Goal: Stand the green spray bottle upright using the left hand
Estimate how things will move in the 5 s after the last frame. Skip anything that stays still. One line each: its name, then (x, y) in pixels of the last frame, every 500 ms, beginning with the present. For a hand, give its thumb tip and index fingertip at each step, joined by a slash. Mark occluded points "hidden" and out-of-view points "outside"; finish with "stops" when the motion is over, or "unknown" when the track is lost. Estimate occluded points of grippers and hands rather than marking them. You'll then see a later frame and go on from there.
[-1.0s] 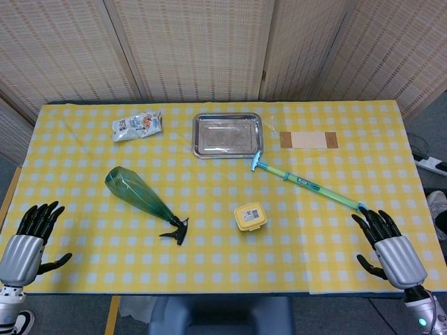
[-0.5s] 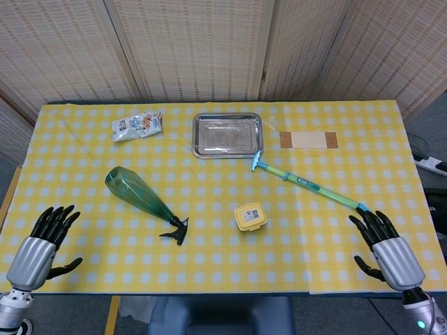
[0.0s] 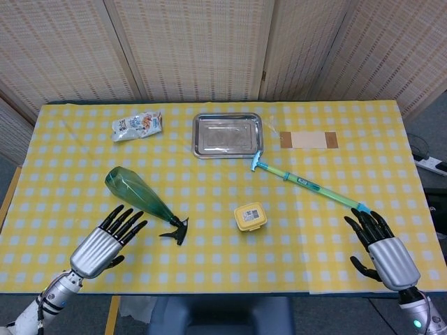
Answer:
green spray bottle: (142, 198) (142, 198) (142, 198) (142, 198) (142, 198) (142, 198) (139, 199) (137, 200) (131, 192) (126, 182) (121, 184)
left robot hand: (124, 257)/(147, 222) (158, 230)/(179, 209) (176, 224)/(197, 207) (175, 222)/(194, 202) (168, 219)/(188, 198) (166, 220)/(184, 202) (164, 221)/(179, 204) (161, 217)/(174, 199) (149, 206)/(158, 183) (140, 185)/(136, 167) (128, 179)/(119, 162)
right robot hand: (351, 257)/(344, 217) (354, 253)/(349, 212) (358, 250)/(354, 209) stops

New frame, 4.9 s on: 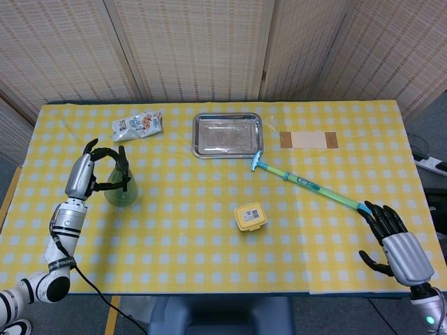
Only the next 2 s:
green spray bottle: (121, 183) (123, 189) (124, 191) (115, 195) (114, 195)
left robot hand: (129, 179)/(120, 162) (122, 183)/(110, 164) (124, 183)/(115, 161) (119, 186)/(114, 163) (112, 193)/(105, 166)

